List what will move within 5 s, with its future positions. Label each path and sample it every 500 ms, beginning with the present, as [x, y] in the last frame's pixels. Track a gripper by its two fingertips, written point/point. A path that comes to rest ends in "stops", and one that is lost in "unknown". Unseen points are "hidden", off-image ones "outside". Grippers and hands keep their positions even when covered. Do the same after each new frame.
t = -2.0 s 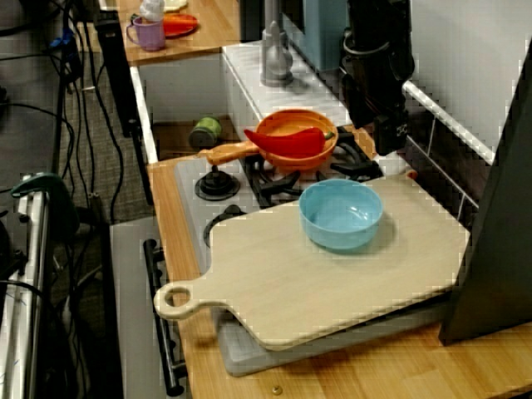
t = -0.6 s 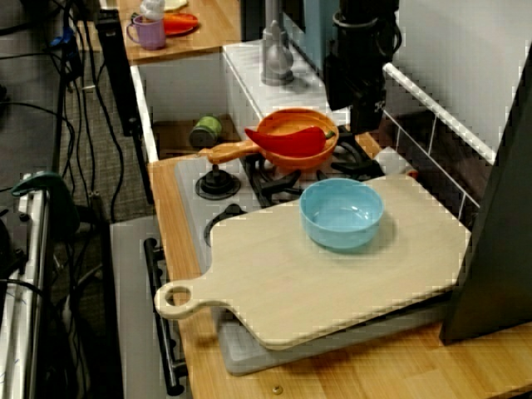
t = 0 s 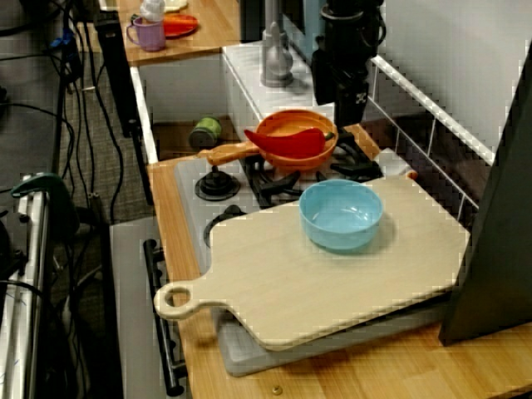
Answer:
red chili pepper: [290, 143] [290, 143] [290, 143] [290, 143] [291, 141] [293, 138] [294, 136] [305, 120] [318, 111] [323, 140] [327, 140]
black robot gripper: [349, 123]/[325, 101] [325, 118]/[302, 99] [320, 128]/[296, 109] [315, 138]/[290, 119] [316, 141]/[292, 122] [319, 142]/[296, 123] [321, 143]/[300, 124] [334, 131]/[312, 111] [352, 122]/[330, 103] [357, 153]/[337, 131] [364, 154]/[343, 131]

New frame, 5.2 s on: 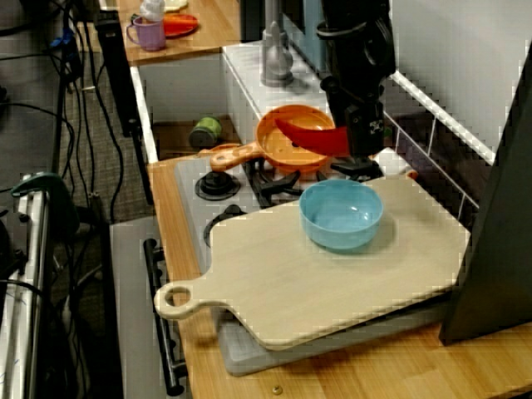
red chili pepper: [329, 140] [325, 148] [326, 158] [331, 173] [333, 184] [335, 196] stops
black robot gripper: [367, 154]/[345, 131] [362, 164]/[341, 138] [363, 174]/[342, 147] [371, 171]/[348, 145] [379, 155]/[354, 131] [387, 139]/[360, 117] [403, 127]/[375, 106] [378, 121]/[356, 100] [332, 103]/[315, 85] [293, 91]/[280, 74] [260, 91]/[248, 76]

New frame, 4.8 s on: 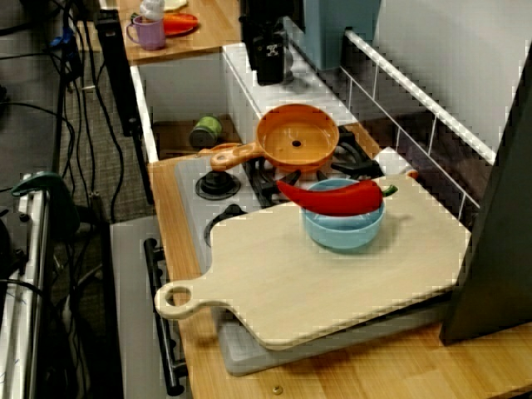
orange frying pan: [286, 140] [286, 140] [286, 140] [286, 140] [286, 140] [286, 140] [283, 142] [283, 130] [288, 107] [287, 119] [287, 131]
black robot gripper: [270, 83]/[258, 67] [264, 97]/[250, 81] [272, 107]/[254, 92] [279, 116]/[260, 100] [284, 122]/[264, 105] [287, 124]/[270, 109] [283, 125]/[273, 115] [286, 115]/[277, 105] [296, 92]/[288, 83] [300, 103]/[295, 94] [304, 115]/[302, 105]

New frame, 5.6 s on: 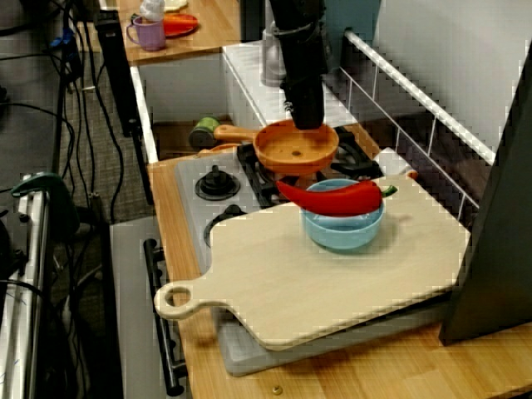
black robot gripper: [308, 128]/[311, 119] [307, 123]/[316, 110] [306, 118]/[316, 101] [296, 115]/[307, 97] [263, 98]/[280, 81] [244, 103]/[262, 87] [228, 109]/[249, 92] [212, 115]/[235, 97] [226, 135]/[246, 112] [244, 153]/[260, 127] [247, 150]/[258, 130]

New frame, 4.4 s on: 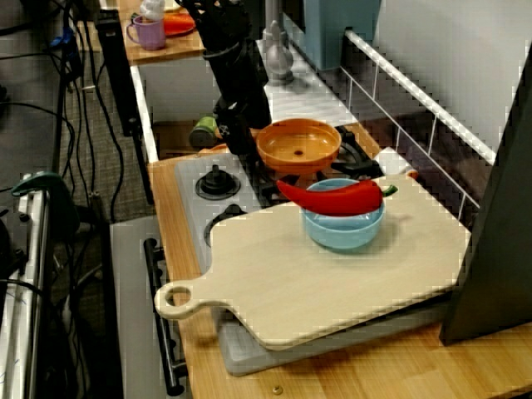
orange frying pan: [288, 144] [288, 143] [290, 135] [295, 114] [304, 86] [313, 61] [321, 35] [319, 47] [314, 108] [317, 121] [318, 129]
black robot gripper: [244, 153]/[261, 126] [246, 151]/[258, 129] [248, 141]/[257, 123] [250, 118]/[260, 101] [259, 92]/[268, 75] [265, 67]/[274, 52] [272, 42]/[281, 28] [271, 55]/[280, 40] [269, 113]/[278, 96] [272, 126]/[281, 108] [274, 133]/[283, 115]

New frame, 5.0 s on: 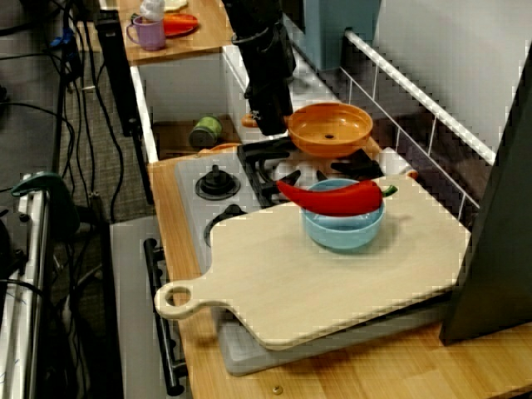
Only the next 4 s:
black robot gripper: [274, 133]/[283, 115] [275, 127]/[287, 108] [276, 121]/[290, 101] [281, 114]/[297, 94] [281, 136]/[299, 113] [277, 160]/[296, 135] [287, 153]/[308, 127] [299, 151]/[320, 126] [299, 157]/[321, 131]

